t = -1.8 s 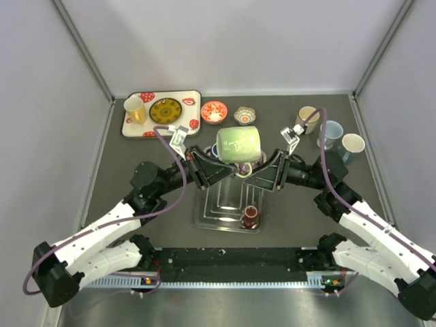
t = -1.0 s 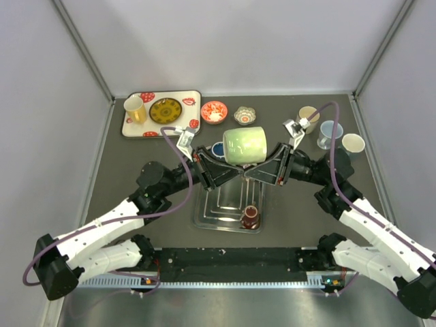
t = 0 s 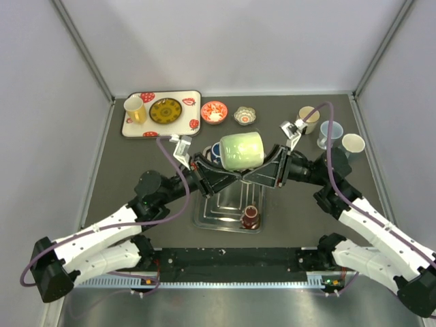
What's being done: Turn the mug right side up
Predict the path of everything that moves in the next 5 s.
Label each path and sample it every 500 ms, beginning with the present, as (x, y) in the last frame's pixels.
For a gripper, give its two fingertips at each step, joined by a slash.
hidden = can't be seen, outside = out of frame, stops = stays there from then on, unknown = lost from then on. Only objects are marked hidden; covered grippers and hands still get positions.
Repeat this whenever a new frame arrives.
light green mug: (242, 152) (236, 153) (234, 151) (234, 148) (247, 135) (267, 113) (275, 116) (280, 118) stops
robot's left gripper: (241, 173)/(241, 175) (235, 174)/(235, 175) (236, 172)/(236, 173) (235, 169)/(235, 173) (209, 160)/(213, 165) (203, 167)/(211, 169) (204, 176)/(214, 178) (205, 179)/(215, 180) (206, 180)/(217, 182) (198, 175)/(218, 172) (222, 165)/(234, 158)
robot's right gripper: (243, 176)/(242, 173) (242, 175)/(241, 172) (237, 175)/(236, 174) (237, 174)/(237, 174) (244, 170)/(245, 170) (272, 134)/(274, 134) (276, 126)/(277, 126) (281, 134)/(283, 134) (277, 129)/(287, 130) (263, 121)/(279, 122) (272, 163)/(287, 163)

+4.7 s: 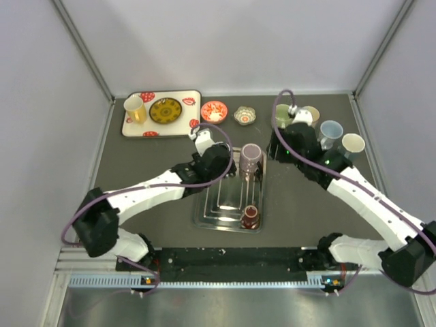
dark blue mug: (221, 157) hidden hidden hidden (214, 170) (214, 171) (217, 153) (220, 144) (222, 145) (222, 142) (220, 141)
robot's left gripper: (216, 167)/(232, 162) (225, 161)/(235, 153) (222, 161)/(226, 158) (223, 161)/(225, 160) (212, 175)/(214, 175) (213, 180)/(215, 180) (216, 159)/(218, 159) stops
robot's right gripper: (268, 149)/(284, 149) (275, 160)/(290, 161) (274, 165)/(289, 165) (272, 169)/(287, 169) (267, 171)/(280, 170) (249, 192)/(258, 191) (238, 184)/(240, 183) (230, 177)/(229, 178) (225, 169)/(223, 171) (222, 164)/(222, 165) (221, 163)/(221, 163)

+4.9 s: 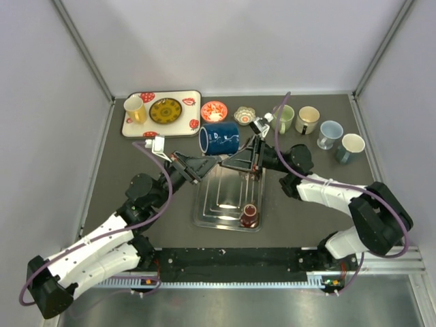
dark blue mug: (219, 140) (221, 148) (227, 152) (249, 148) (278, 139) (290, 150) (295, 154) stops
robot's left gripper: (219, 157)/(219, 157) (220, 166)/(221, 166) (220, 171)/(221, 171) (205, 167)/(206, 166) (196, 170)/(198, 169) (196, 179)/(199, 178) (197, 183)/(201, 182) (201, 191)/(212, 188) (206, 191)/(221, 188) (198, 191)/(214, 189) (196, 193)/(212, 192)
robot's right gripper: (221, 162)/(221, 163) (225, 170)/(226, 170) (230, 175)/(230, 175) (244, 178)/(246, 177) (279, 155)/(281, 155) (293, 166)/(296, 166) (296, 167)/(298, 167) (292, 161)/(300, 163) (260, 166)/(271, 163) (253, 166)/(267, 161) (253, 163)/(259, 161)

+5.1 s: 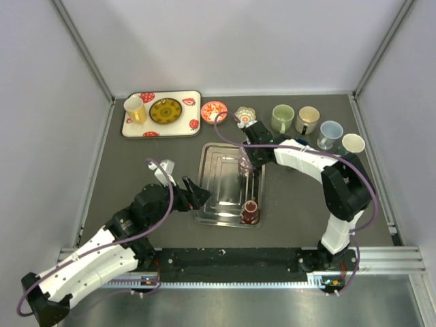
mauve mug: (249, 156) (250, 155) (243, 147) (229, 150) (224, 149) (220, 148) (221, 148) (211, 145) (178, 139) (159, 156) (161, 155)
robot's left gripper: (196, 193)/(211, 192) (195, 193)/(210, 192) (196, 190)/(210, 187) (219, 183)/(225, 183) (224, 171)/(227, 172) (224, 165)/(224, 165) (223, 165)/(223, 165) (217, 167)/(218, 167) (176, 154)/(178, 153) (159, 172)/(161, 171) (162, 165)/(164, 164)
robot's right gripper: (254, 163)/(259, 161) (255, 163)/(257, 162) (250, 159)/(252, 159) (234, 163)/(235, 163) (228, 164)/(229, 164) (227, 163)/(227, 163) (226, 164)/(226, 164) (225, 176)/(231, 174) (249, 172)/(262, 169) (255, 181)/(268, 178) (255, 184)/(269, 181)

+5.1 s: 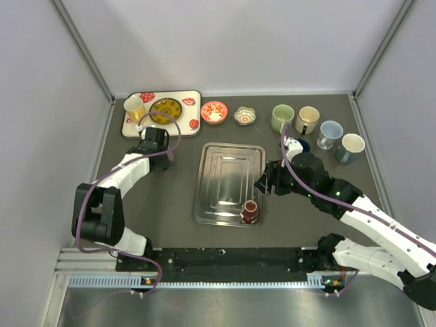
small brown mug: (250, 211) (250, 211) (250, 211) (249, 210) (247, 209) (241, 205) (237, 206) (238, 204) (240, 200) (243, 194) (243, 194)
robot's left gripper: (162, 165)/(164, 165) (156, 165)/(166, 161) (205, 174)/(217, 174) (222, 191)/(232, 192) (227, 190)/(236, 191) (225, 196)/(233, 196) (207, 193)/(216, 192) (212, 194)/(219, 193) (224, 201)/(230, 201) (219, 202)/(228, 202) (216, 191)/(227, 197)
robot's right gripper: (255, 184)/(269, 181) (257, 188)/(271, 185) (258, 211)/(271, 208) (254, 216)/(264, 215) (256, 216)/(266, 215) (250, 203)/(261, 202) (248, 194)/(259, 193) (251, 222)/(259, 220) (244, 216)/(253, 213) (248, 204)/(258, 202) (254, 204)/(265, 201)

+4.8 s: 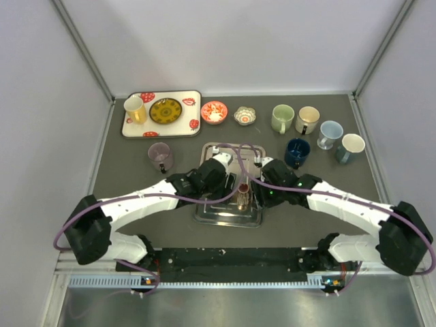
small brown mug: (243, 194) (243, 194) (243, 193) (243, 192) (245, 187) (247, 187) (247, 187) (247, 185) (245, 185) (239, 186) (233, 181)
robot's left gripper: (217, 190)/(231, 195) (214, 191)/(222, 201) (222, 190)/(227, 199) (229, 185)/(233, 191) (234, 191)/(234, 191) (235, 193)/(238, 198) (235, 187)/(238, 193) (238, 189)/(238, 191) (237, 190)/(237, 190) (232, 194)/(232, 194) (226, 192)/(226, 192)
robot's right gripper: (253, 205)/(263, 201) (257, 204)/(267, 200) (258, 205)/(268, 201) (259, 207)/(269, 203) (259, 207)/(269, 203) (259, 207)/(269, 203) (260, 207)/(270, 203) (259, 207)/(269, 203) (260, 207)/(270, 203) (261, 208)/(271, 205) (256, 212)/(265, 210)

